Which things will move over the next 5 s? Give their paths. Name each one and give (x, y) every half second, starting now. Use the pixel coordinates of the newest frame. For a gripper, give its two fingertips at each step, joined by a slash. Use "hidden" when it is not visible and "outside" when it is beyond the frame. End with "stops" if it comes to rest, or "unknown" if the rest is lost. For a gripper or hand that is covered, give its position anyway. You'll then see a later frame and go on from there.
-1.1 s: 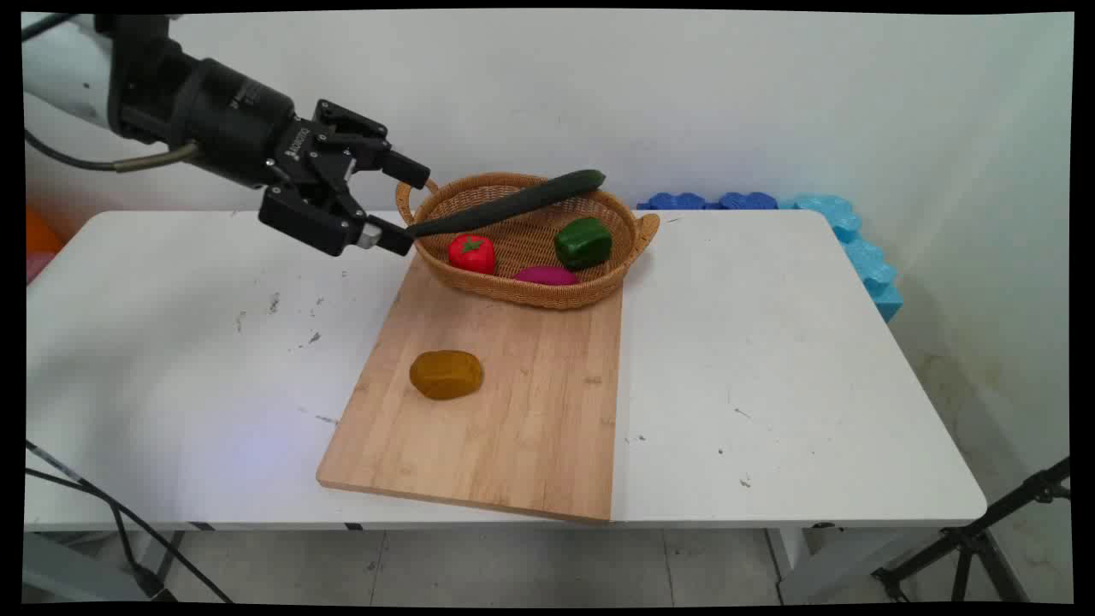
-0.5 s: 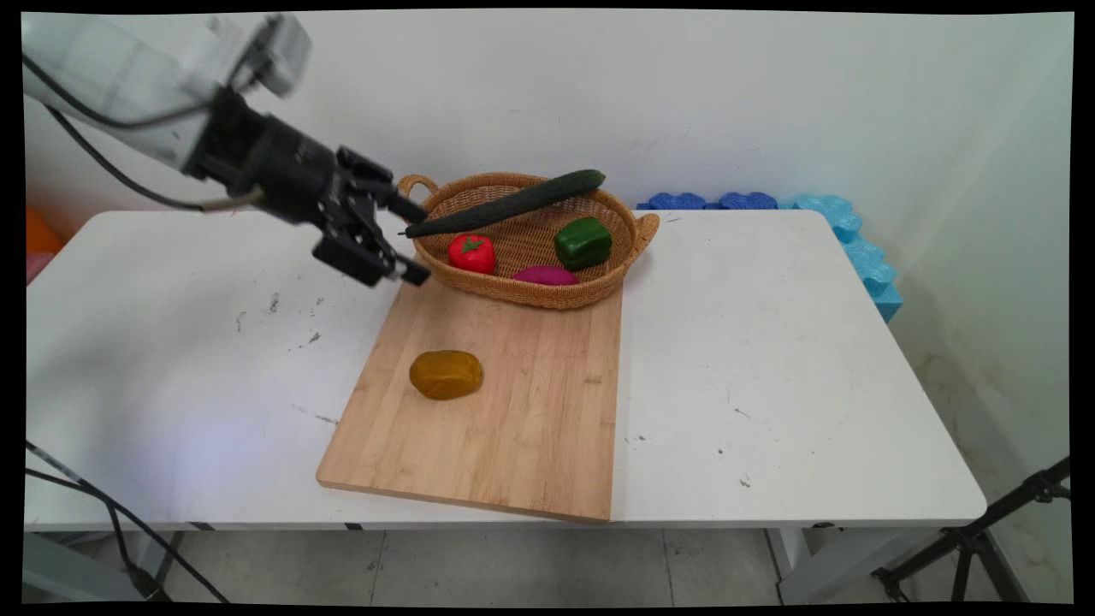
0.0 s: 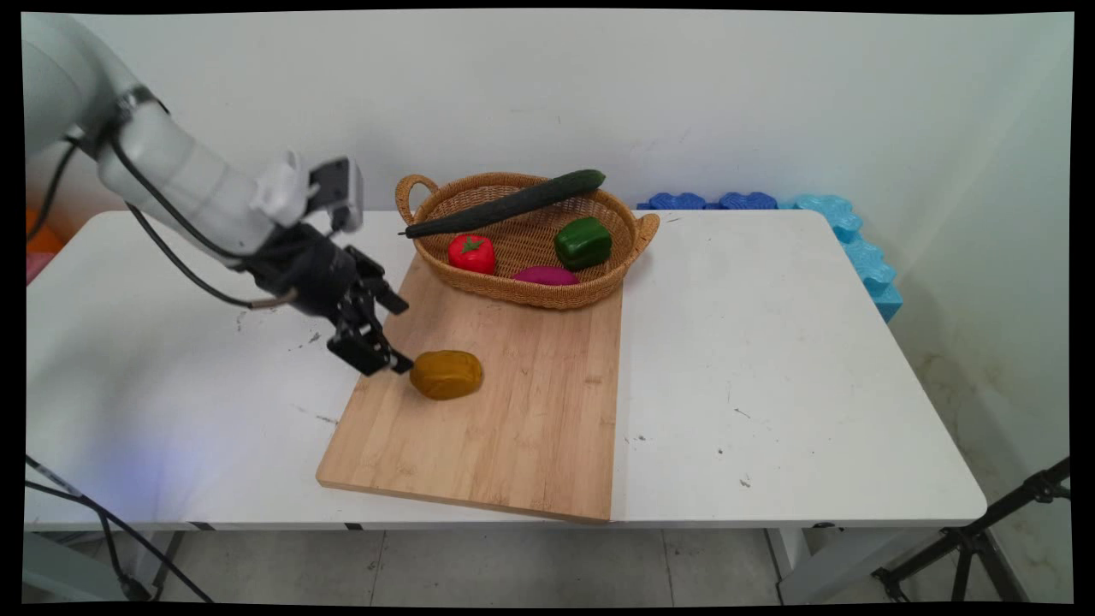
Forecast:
yellow-brown potato: (447, 375) (447, 375) (447, 375) (451, 374) (448, 342) (463, 273) (478, 203) (493, 189) (509, 202) (524, 216) (522, 234)
black robot gripper: (411, 366)/(405, 308) (431, 393)/(425, 337) (448, 402)/(440, 349) (455, 397)/(448, 357) (452, 364)/(443, 327) (471, 294)/(460, 260) (489, 224)/(478, 192) (509, 203)/(492, 179) (525, 215)/(508, 193) (541, 230)/(523, 208) (551, 239)/(516, 210)

